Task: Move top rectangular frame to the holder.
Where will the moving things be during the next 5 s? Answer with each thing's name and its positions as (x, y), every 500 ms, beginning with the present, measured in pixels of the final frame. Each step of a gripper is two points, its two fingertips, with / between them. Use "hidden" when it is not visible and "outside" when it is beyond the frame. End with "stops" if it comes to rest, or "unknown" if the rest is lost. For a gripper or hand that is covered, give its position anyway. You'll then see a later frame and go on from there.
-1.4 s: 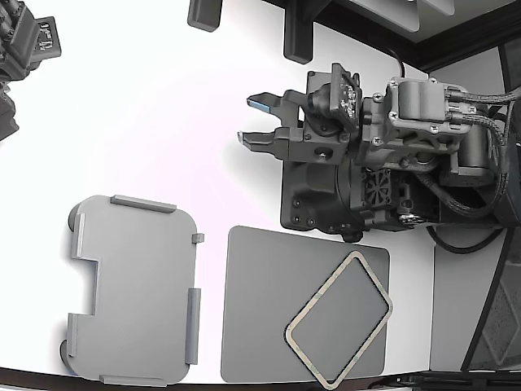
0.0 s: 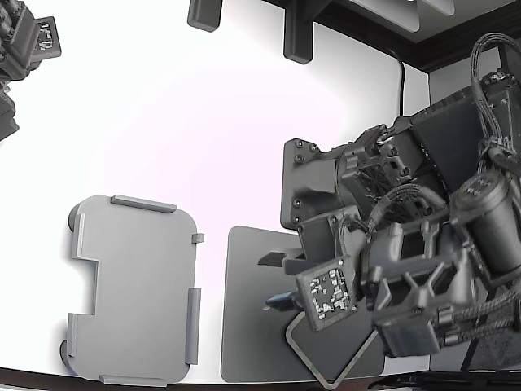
tan rectangular frame: (339, 319) (339, 319) (339, 319) (339, 319) (339, 319) (339, 319) (337, 331) (326, 388) (227, 363) (169, 332) (137, 295)
robot gripper: (265, 305)/(258, 262) (296, 313)/(287, 279) (319, 318)/(309, 291) (316, 320)/(306, 296) (310, 319)/(299, 298) (307, 313)/(299, 304) (306, 314)/(302, 310) (357, 350)/(355, 346) (263, 322)/(261, 318) (210, 295)/(208, 292) (184, 270)/(182, 266)

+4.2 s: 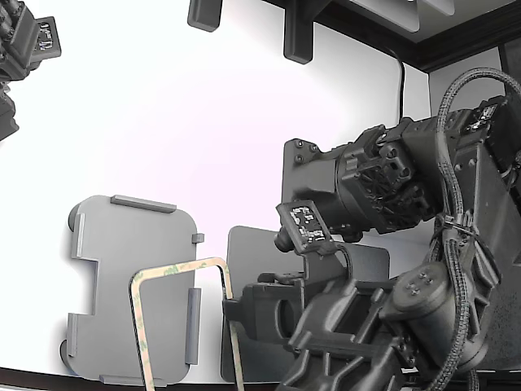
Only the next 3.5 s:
tan rectangular frame: (188, 354) (156, 317) (137, 297) (138, 298) (139, 295) (138, 292) stops
robot gripper: (225, 310)/(224, 307) (200, 285)/(198, 282) (183, 272)/(181, 269) (182, 274)/(180, 270) (183, 270)/(181, 267) (182, 267)/(180, 263) (177, 252)/(175, 246) (173, 195)/(168, 188)

